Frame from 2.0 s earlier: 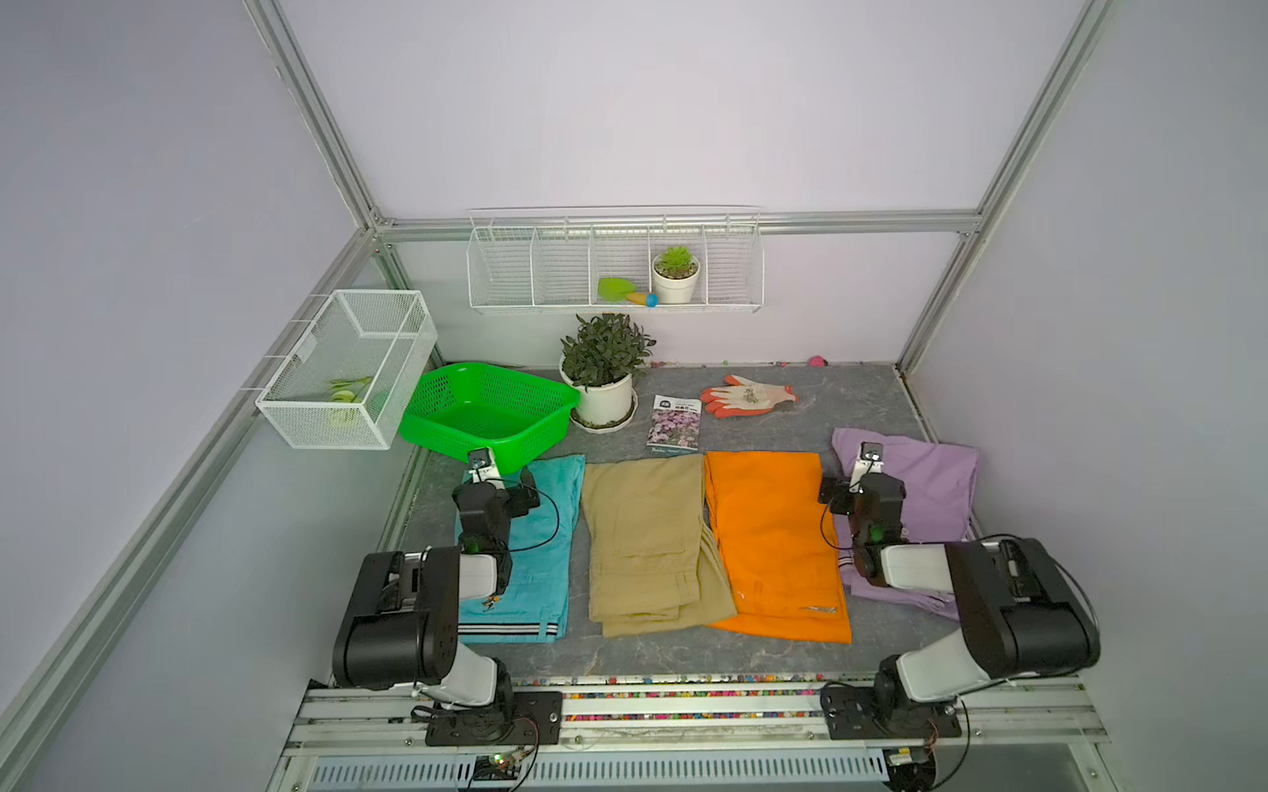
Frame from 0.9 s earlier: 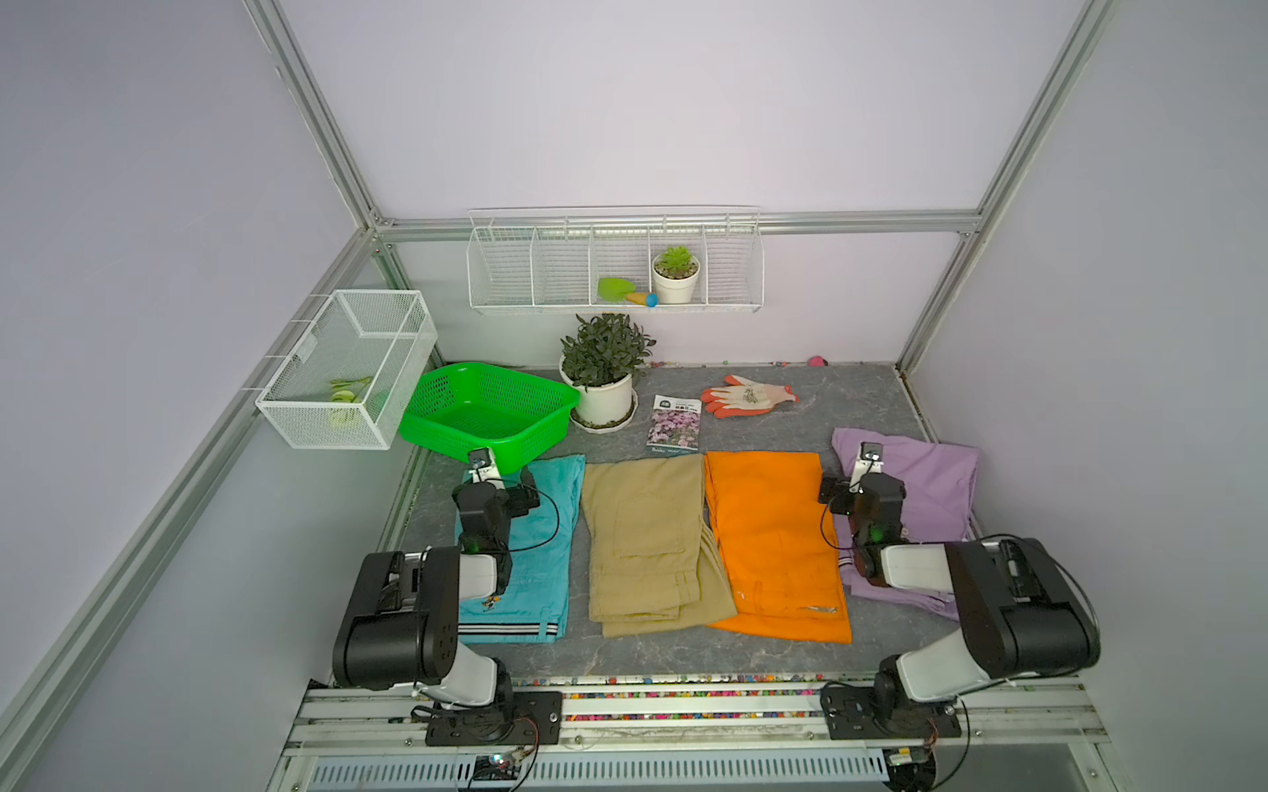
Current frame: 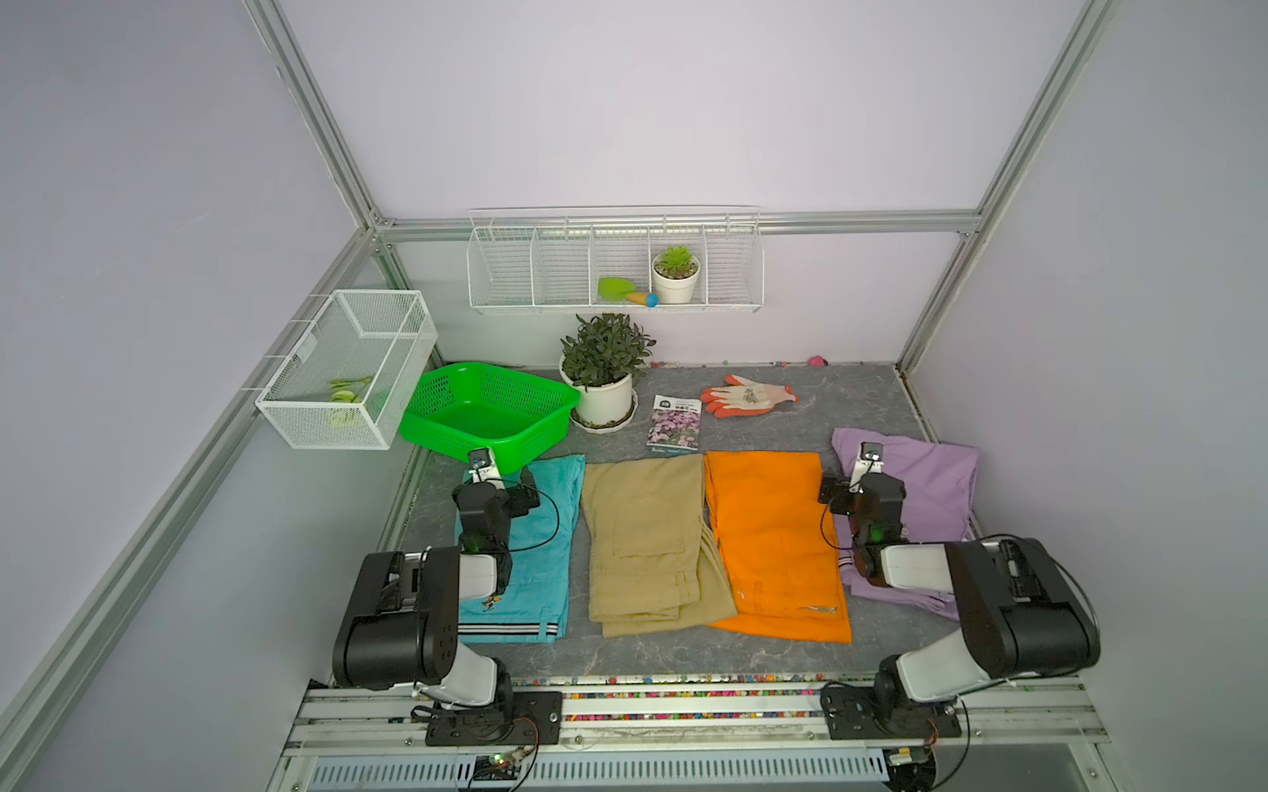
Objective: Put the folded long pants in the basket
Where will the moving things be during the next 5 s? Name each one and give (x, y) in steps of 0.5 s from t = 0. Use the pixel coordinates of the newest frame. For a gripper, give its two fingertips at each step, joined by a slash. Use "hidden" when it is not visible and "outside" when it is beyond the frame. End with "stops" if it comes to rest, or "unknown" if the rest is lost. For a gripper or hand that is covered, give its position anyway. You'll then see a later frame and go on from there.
green plastic basket: (489, 414) (487, 410) (489, 416) (489, 416) (489, 416) (489, 416) (482, 418) (474, 450) (506, 481) (570, 488) (634, 495)
robot's left gripper: (478, 478)/(526, 469) (470, 473)/(519, 462) (450, 467)/(495, 438) (464, 486)/(504, 453) (495, 459)/(528, 438) (520, 454)/(556, 455) (527, 462)/(542, 466) (535, 439)/(540, 439) (628, 474)/(633, 474) (723, 499)/(729, 499) (683, 463)/(730, 462)
robot's right gripper: (829, 469)/(878, 475) (829, 469)/(879, 475) (849, 445)/(898, 464) (814, 462)/(854, 477) (792, 471)/(829, 481) (786, 477)/(824, 487) stops

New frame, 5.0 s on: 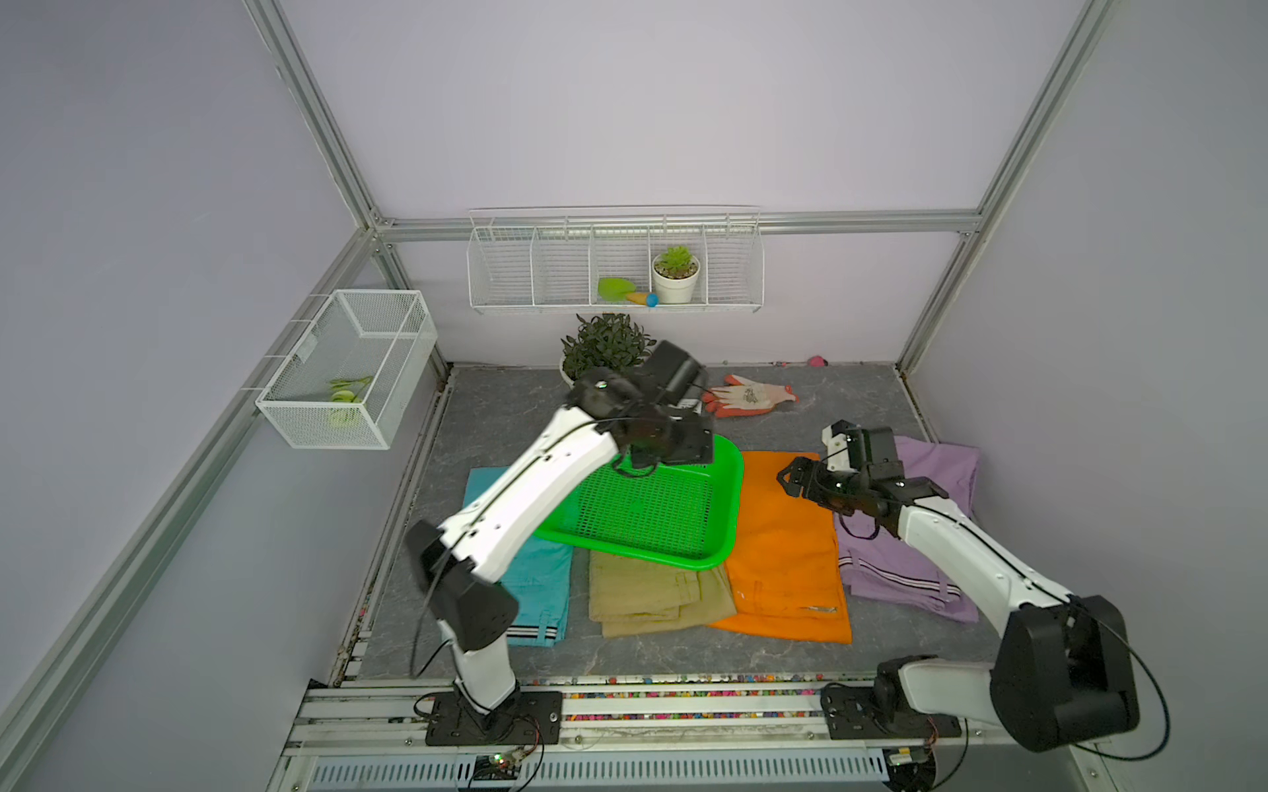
green plastic basket: (638, 495) (633, 489) (671, 488) (717, 487) (719, 487) (719, 487) (723, 488) (750, 493) stops
robot's left gripper: (668, 458)/(714, 455) (511, 491)/(550, 468) (507, 488)/(548, 467) (523, 530)/(560, 501) (503, 563)/(530, 528) (503, 596)/(525, 559) (504, 590)/(526, 554) stops
robot's right gripper: (778, 477)/(813, 490) (713, 493)/(744, 500) (736, 484)/(744, 485) (796, 491)/(820, 497) (746, 442)/(778, 441) (577, 461)/(602, 447) (556, 473)/(582, 457) (601, 468)/(629, 458) (567, 462)/(592, 458) (569, 465)/(583, 464) (564, 463)/(572, 462)

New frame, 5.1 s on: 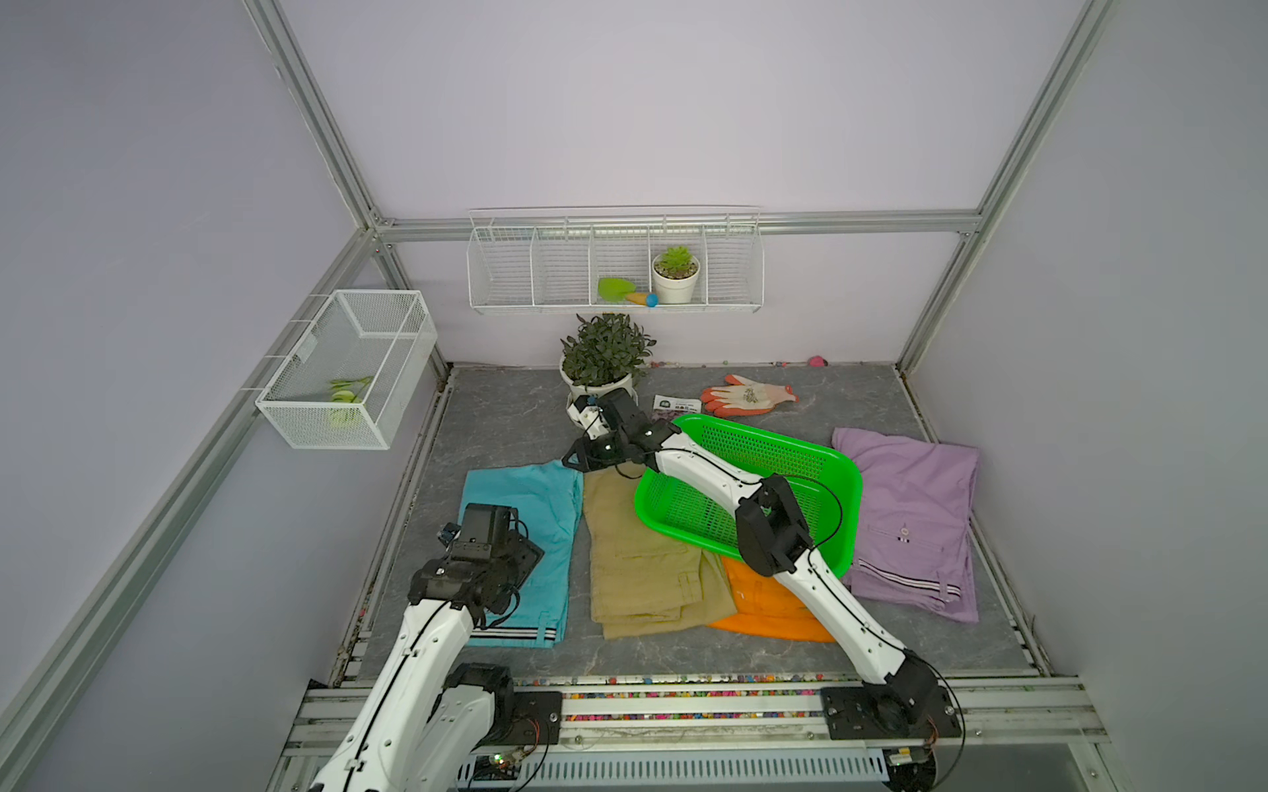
folded turquoise pants: (511, 552) (521, 546) (564, 497) (563, 497) (565, 487) (575, 466) (661, 429) (730, 432) (754, 455) (751, 482) (744, 498)
robot's left gripper: (509, 585)/(532, 551) (513, 586)/(537, 549) (537, 608)/(558, 568) (555, 578)/(565, 554) (549, 560)/(551, 557) (533, 520)/(536, 517) (584, 465)/(587, 463) (656, 424)/(659, 422) (671, 450)/(674, 448) (665, 480)/(668, 479) (659, 494)/(662, 493)
robot's right gripper: (562, 462)/(568, 461) (573, 453)/(576, 452) (622, 422)/(625, 422) (618, 422)/(621, 422) (612, 422)/(615, 422) (613, 399)/(616, 399) (758, 388)/(761, 388) (829, 428)/(833, 429) (838, 490)/(842, 491) (824, 535)/(828, 536) (809, 557)/(814, 558)

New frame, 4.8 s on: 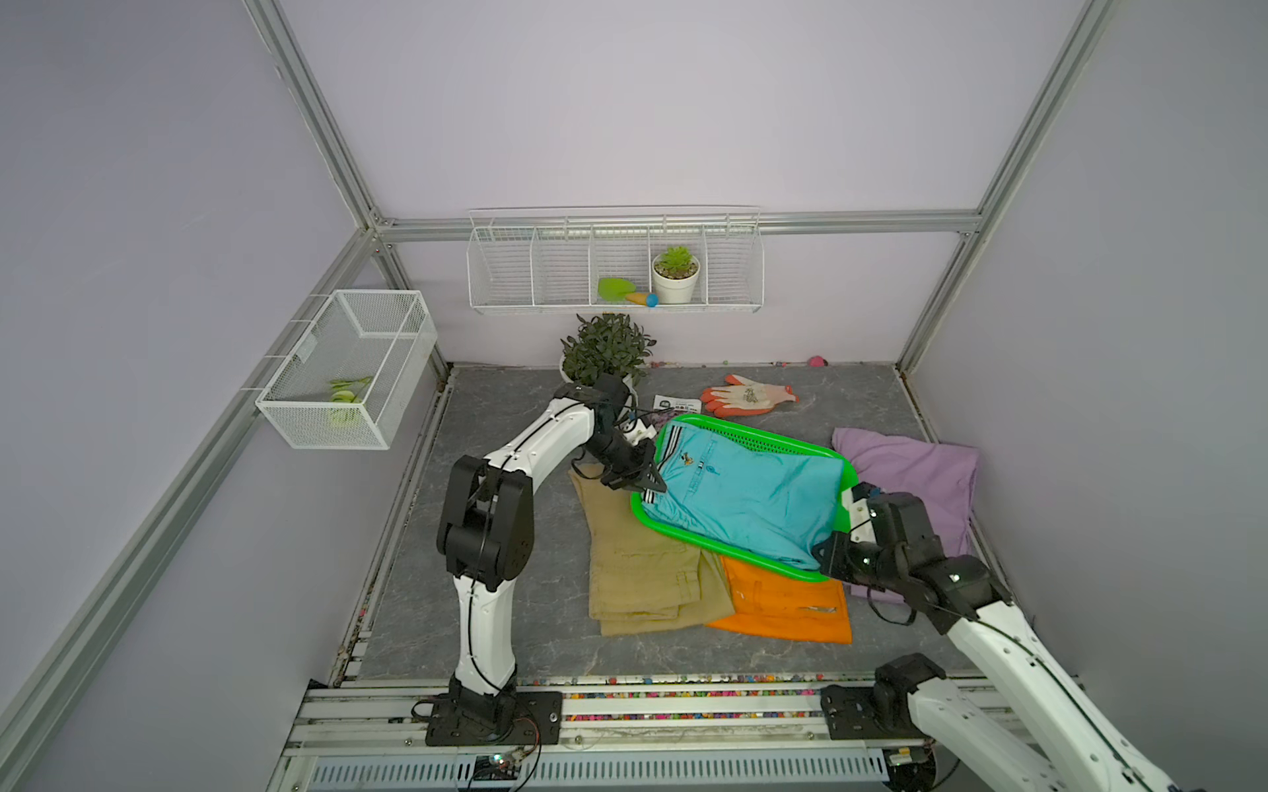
green plastic basket: (745, 497) (743, 498) (741, 499) (741, 499) (739, 497) (680, 495) (566, 524) (482, 558) (475, 546) stops
folded turquoise pants: (745, 497) (741, 500) (738, 502) (737, 503) (735, 502) (677, 502) (566, 530) (486, 564) (480, 553) stops
robot's left gripper: (661, 491)/(664, 490) (655, 495)/(666, 491) (638, 479)/(662, 473) (623, 467)/(654, 463) (645, 475)/(656, 472) (604, 472)/(608, 471) (453, 530)/(477, 519) (437, 493)/(473, 467) (493, 501)/(522, 478) (546, 521)/(570, 500) (549, 523)/(574, 502)
robot's right gripper: (814, 551)/(818, 552) (806, 549)/(822, 554) (818, 505)/(849, 514) (823, 505)/(861, 514) (831, 513)/(841, 515) (795, 496)/(804, 498) (659, 508)/(666, 508) (567, 522)/(575, 523) (550, 516)/(566, 519) (625, 444)/(652, 443) (637, 455)/(660, 451)

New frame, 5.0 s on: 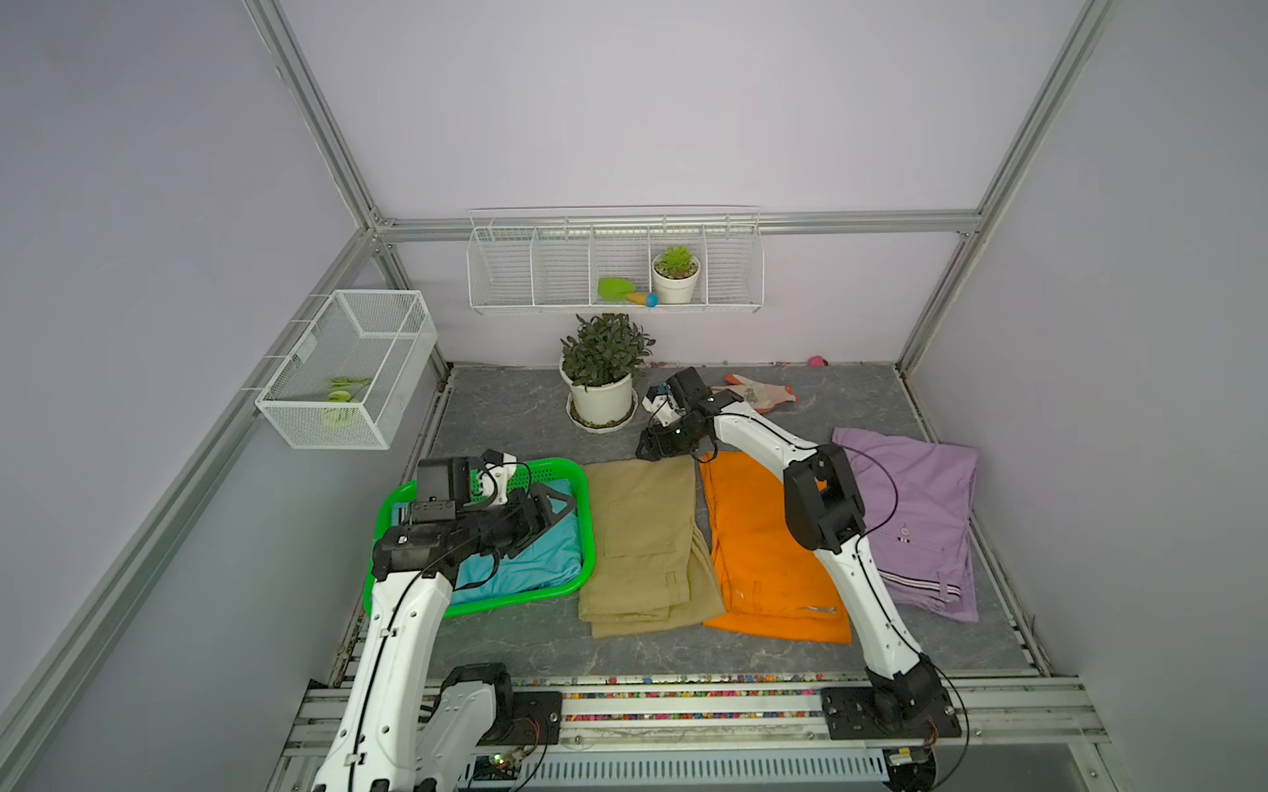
green plastic basket: (479, 539) (479, 539) (479, 539) (481, 540) (481, 541) (481, 541) (481, 541) (481, 541) (481, 541) (481, 544) (527, 537)
folded turquoise pants: (483, 546) (483, 546) (483, 546) (482, 548) (481, 548) (481, 548) (481, 548) (481, 548) (481, 548) (481, 552) (527, 545)
folded khaki pants: (646, 548) (646, 548) (646, 548) (696, 509) (722, 491) (724, 491) (726, 489) (727, 485) (646, 477) (507, 523) (552, 530)
robot's left gripper: (549, 523)/(574, 502) (549, 524)/(574, 503) (551, 523)/(575, 502) (581, 521)/(603, 503) (646, 540)/(674, 521) (644, 527)/(670, 509) (660, 510)/(666, 506) (658, 482)/(662, 480) (569, 466)/(574, 464) (431, 508)/(437, 505) (455, 521)/(460, 518)
robot's right gripper: (637, 455)/(660, 451) (638, 472)/(655, 466) (646, 470)/(650, 469) (739, 429)/(744, 430) (786, 464)/(790, 466) (785, 462)/(789, 464) (783, 462)/(787, 464) (783, 450)/(787, 451) (725, 457)/(729, 458) (589, 498)/(593, 499) (592, 522)/(597, 522)

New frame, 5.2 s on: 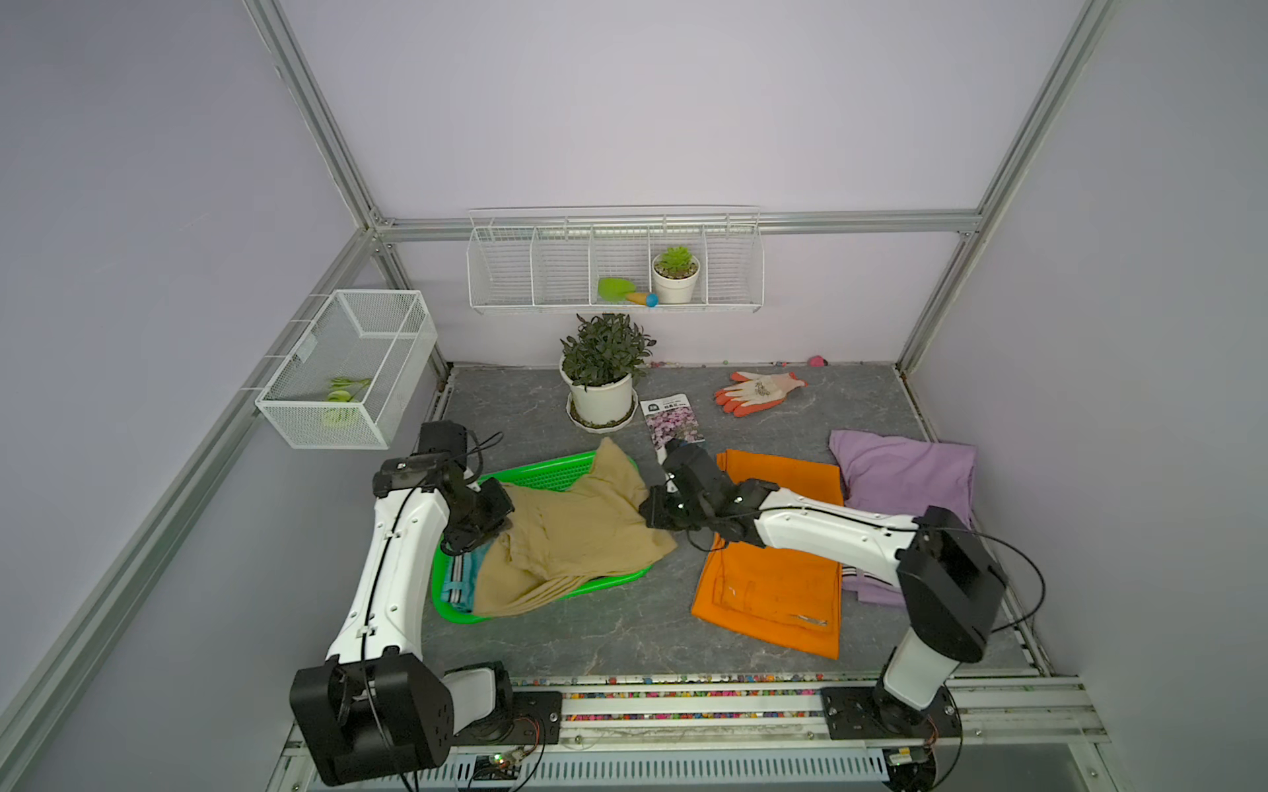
green plastic basket: (545, 535) (592, 529) (592, 529) (592, 529) (591, 529) (569, 530) (499, 539) stops
folded turquoise pants: (545, 543) (592, 539) (592, 539) (592, 539) (591, 539) (569, 540) (499, 546) stops
folded khaki pants: (571, 533) (598, 513) (594, 517) (590, 524) (587, 529) (566, 532) (499, 539) stops
folded orange pants: (775, 554) (775, 554) (775, 554) (775, 554) (775, 554) (775, 554) (775, 554) (775, 554) (775, 554) (775, 545) (777, 509)
robot's left gripper: (503, 529)/(508, 526) (535, 498)/(539, 495) (519, 543)/(523, 540) (504, 547)/(521, 537) (509, 513)/(540, 494) (536, 518)/(563, 499) (575, 514)/(601, 498) (680, 561)/(710, 553) (707, 590)/(739, 583) (705, 589)/(739, 582) (699, 571)/(733, 559)
robot's right gripper: (640, 510)/(645, 510) (663, 484)/(668, 484) (650, 509)/(654, 509) (649, 508)/(663, 507) (668, 494)/(701, 487) (637, 533)/(664, 531) (649, 489)/(678, 489) (749, 458)/(781, 458) (763, 464)/(789, 460) (769, 459)/(772, 459) (813, 451)/(816, 453)

